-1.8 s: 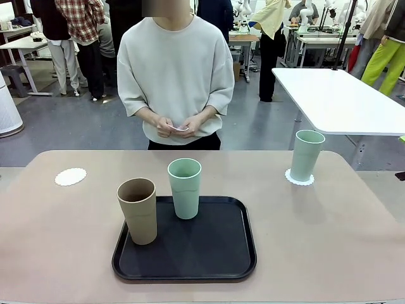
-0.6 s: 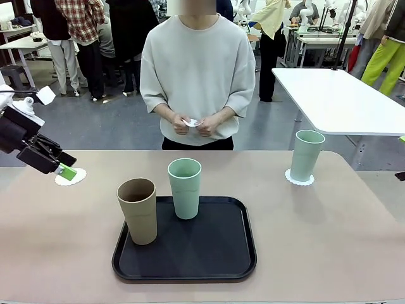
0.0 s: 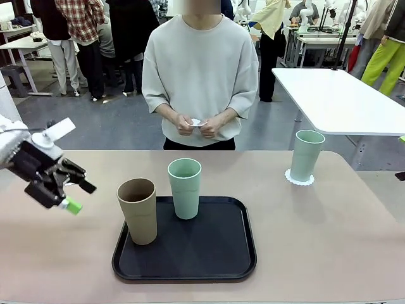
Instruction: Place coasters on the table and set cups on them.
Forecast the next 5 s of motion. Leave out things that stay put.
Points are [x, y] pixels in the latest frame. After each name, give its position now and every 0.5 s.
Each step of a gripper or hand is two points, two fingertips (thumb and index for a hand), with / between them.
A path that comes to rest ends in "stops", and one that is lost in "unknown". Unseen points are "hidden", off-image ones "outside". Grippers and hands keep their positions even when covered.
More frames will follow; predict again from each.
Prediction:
robot's left gripper: [77, 220]/[96, 199] [94, 206]/[108, 182] [116, 212]/[127, 189] [115, 211]/[126, 189] [115, 212]/[126, 190] [113, 222]/[126, 197] [118, 226]/[130, 200] [123, 229]/[137, 203] [131, 234]/[145, 208] [142, 222]/[155, 197] [151, 218]/[156, 208]

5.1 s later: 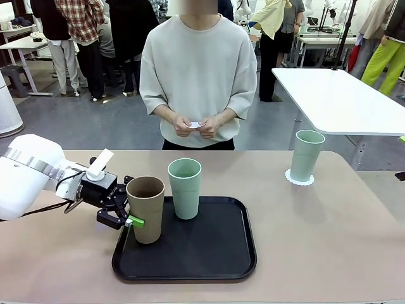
brown cup: [146, 209] [143, 208] [107, 158] [91, 134] [81, 121] [64, 127] [40, 122] [42, 125] [45, 130] [56, 144] [58, 149]
robot's left gripper: [145, 224]/[158, 201] [140, 220]/[152, 198] [99, 155]/[109, 133] [88, 136]/[98, 120] [84, 130]/[94, 115] [59, 133]/[72, 122] [38, 133]/[54, 118] [40, 135]/[55, 120] [46, 143]/[61, 129] [56, 154]/[69, 140] [58, 159]/[71, 146]

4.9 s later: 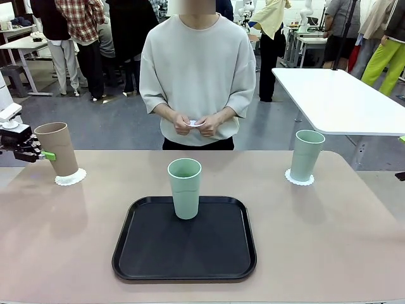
robot's left gripper: [57, 158]/[70, 145] [60, 163]/[73, 150] [58, 165]/[73, 151] [52, 167]/[69, 152] [45, 167]/[62, 152] [37, 166]/[51, 152] [8, 149]/[22, 132] outside/[1, 126] outside outside outside

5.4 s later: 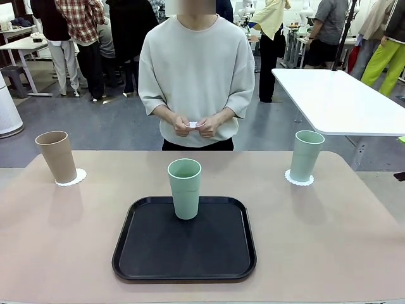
white scalloped coaster: [194, 125] [194, 125] [194, 125] [194, 124] [195, 125] [193, 148] [191, 170] stops
hand on the left: [189, 125]/[192, 129] [189, 125]/[192, 129] [189, 125]/[192, 129] [191, 124]/[193, 129] [191, 124]/[193, 129] [189, 144]/[187, 149] [189, 155]/[184, 158] [197, 132]/[202, 139] [193, 127]/[198, 137] stops
hand on the right: [196, 125]/[196, 129] [197, 125]/[196, 129] [197, 125]/[196, 129] [197, 124]/[196, 129] [199, 124]/[198, 129] [202, 124]/[201, 128] [203, 124]/[202, 128] [190, 121]/[191, 128] [179, 121]/[182, 128] [176, 121]/[179, 129] [180, 121]/[183, 128]
robot's right gripper: [399, 176]/[402, 142] [399, 176]/[402, 142] [400, 176]/[403, 142] [400, 176]/[403, 142] [400, 176]/[403, 142] [400, 176]/[403, 142] [400, 176]/[403, 142] [401, 177]/[403, 143] outside/[395, 141] [326, 141]/[318, 153] [316, 145]/[308, 160]

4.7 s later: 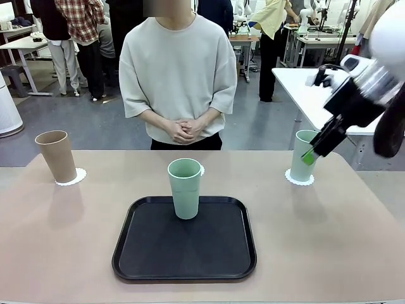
hand on the left: [190, 127]/[194, 137] [195, 126]/[198, 136] [202, 124]/[205, 136] [206, 123]/[208, 137] [205, 122]/[206, 134] [201, 127]/[202, 135] [197, 144]/[197, 149] stops
hand on the right: [176, 122]/[180, 129] [182, 121]/[185, 128] [191, 119]/[192, 128] [197, 118]/[196, 129] [196, 120]/[194, 130] [192, 129]/[190, 136] [193, 144]/[194, 149] stops
robot's right gripper: [311, 148]/[302, 164] [318, 144]/[310, 157] [271, 132]/[269, 156] [233, 145]/[232, 167] [232, 143]/[231, 165] [230, 153]/[228, 173] [219, 171]/[218, 187] [208, 177]/[209, 193] [206, 180]/[208, 196] [201, 183]/[203, 199] [198, 184]/[200, 200]

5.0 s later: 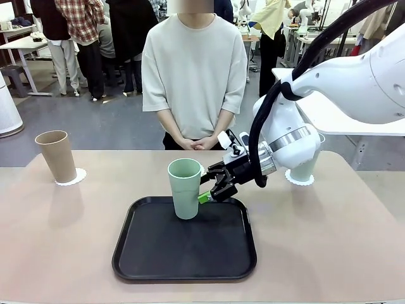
mint green cup: [185, 188] [185, 188] [183, 188] [181, 188] [181, 188] [180, 187] [180, 187] [179, 187] [179, 184] [185, 159] [190, 134]
robot's right gripper: [198, 184]/[200, 200] [195, 183]/[197, 199] [188, 184]/[190, 200] [184, 189]/[186, 205] [182, 186]/[182, 202] [182, 187]/[182, 204] [180, 187]/[181, 205] [175, 195]/[175, 198] [179, 187]/[180, 202] [187, 151]/[185, 166] [191, 135]/[189, 147]

